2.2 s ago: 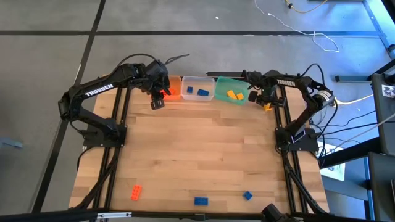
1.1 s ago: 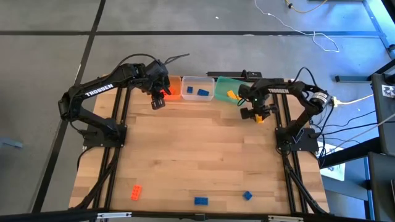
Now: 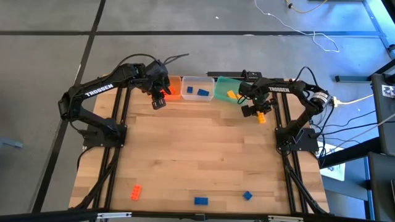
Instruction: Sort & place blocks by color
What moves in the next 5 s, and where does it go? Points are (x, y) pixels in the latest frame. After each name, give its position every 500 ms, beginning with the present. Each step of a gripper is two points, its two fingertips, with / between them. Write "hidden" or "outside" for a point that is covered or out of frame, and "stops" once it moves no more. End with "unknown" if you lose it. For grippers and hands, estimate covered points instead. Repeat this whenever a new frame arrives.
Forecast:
long yellow block: (261, 117) (261, 117) (263, 118) (264, 117) (263, 115) (262, 112) (251, 103) (237, 92) (235, 93) (235, 94) hidden
robot's right gripper: (258, 116)/(264, 114) (258, 116)/(264, 114) (261, 119)/(267, 118) (261, 119)/(267, 117) (262, 119)/(267, 118) (260, 115)/(265, 113) (253, 97)/(258, 95) (233, 89)/(238, 87) (231, 93)/(236, 91) (226, 92)/(232, 88) (225, 112)/(230, 107)

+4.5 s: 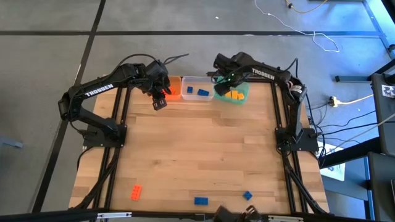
robot's left gripper: (163, 91)/(165, 97) (163, 91)/(165, 97) (163, 91)/(165, 97) (151, 90)/(155, 95) (143, 104)/(147, 109) (136, 136)/(140, 141) (133, 166)/(137, 171) (126, 183)/(131, 187) (131, 187)/(136, 191) (135, 189)/(140, 192) (135, 189)/(141, 192)
robot's right gripper: (226, 92)/(232, 88) (225, 112)/(230, 107) (232, 104)/(238, 99) (225, 96)/(231, 91) (222, 100)/(226, 93) (222, 115)/(222, 107) (220, 126)/(220, 117) (214, 133)/(215, 124) stops

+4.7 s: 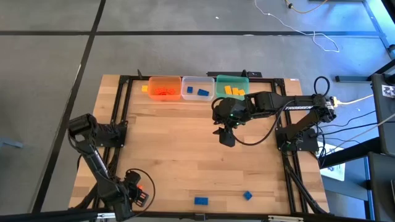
robot's left gripper: (134, 189)/(139, 192) (136, 188)/(141, 191) (136, 190)/(141, 194) (135, 192)/(140, 195) (136, 192)/(141, 195) (136, 192)/(141, 195) (138, 195)/(143, 198) (140, 196)/(146, 198) (139, 187)/(145, 189) (140, 170)/(146, 173) (143, 165)/(147, 167)

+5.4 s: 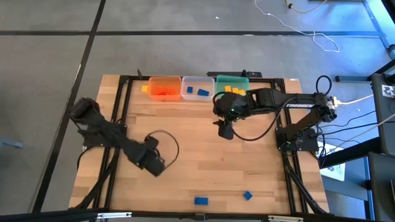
long orange block: hidden hidden (164, 88) (168, 86) (171, 88) stops
robot's left gripper: (147, 152)/(151, 154) (153, 119)/(157, 121) (159, 84)/(163, 85) (162, 79)/(166, 81) (167, 85)/(170, 87) (168, 83)/(170, 86) (167, 83)/(171, 86) (168, 84)/(171, 87) (168, 84)/(172, 87) (165, 84)/(168, 87) (163, 91)/(166, 96)
robot's right gripper: (213, 123)/(215, 114) (215, 115)/(218, 106) (215, 109)/(219, 100) (216, 96)/(222, 89) (217, 96)/(222, 88) (216, 96)/(222, 88) (216, 96)/(222, 88) (216, 96)/(222, 88) (216, 96)/(222, 88) (216, 100)/(221, 92) (223, 122)/(223, 114)

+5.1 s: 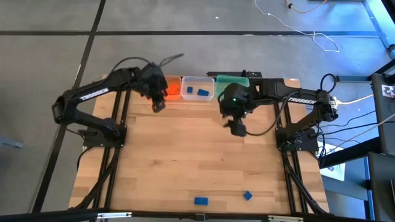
long blue block: (201, 201) (201, 201) (201, 201) (201, 201) (201, 201) (201, 201) (201, 201) (200, 200) (193, 179) (192, 130) (200, 90)
robot's left gripper: (164, 94)/(166, 100) (164, 122)/(164, 129) (156, 144)/(155, 152) (149, 152)/(147, 160) (149, 152)/(148, 160) (149, 151)/(147, 159) (149, 151)/(147, 159) (149, 151)/(147, 159) (149, 151)/(147, 158) (151, 140)/(151, 148) (155, 127)/(158, 133)
robot's right gripper: (224, 127)/(223, 119) (227, 159)/(222, 150) (211, 197)/(207, 187) (207, 206)/(204, 197) (203, 207)/(202, 198) (202, 205)/(201, 195) (204, 207)/(203, 198) (202, 201)/(202, 195) (195, 185)/(197, 179) (192, 136)/(196, 132) (201, 94)/(205, 90)

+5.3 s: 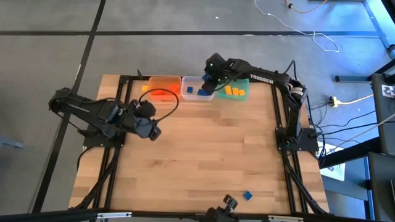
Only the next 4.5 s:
long orange block: (173, 88) (173, 88) (173, 88) (173, 88) (173, 88) (169, 87) stops
long blue block: (207, 79) (204, 88) stops
robot's left gripper: (156, 114)/(160, 120) (154, 102)/(160, 106) (150, 91)/(156, 93) (142, 83)/(148, 83) (139, 83)/(145, 83) (141, 81)/(145, 85) (137, 76)/(141, 80) (138, 80)/(141, 85) (141, 83)/(144, 87) (142, 81)/(145, 85)
robot's right gripper: (208, 84)/(211, 80) (204, 91)/(207, 87) (205, 94)/(208, 87) (205, 88)/(210, 81) (204, 76)/(210, 68) (202, 76)/(208, 67) (202, 76)/(208, 67) (201, 77)/(207, 69) stops

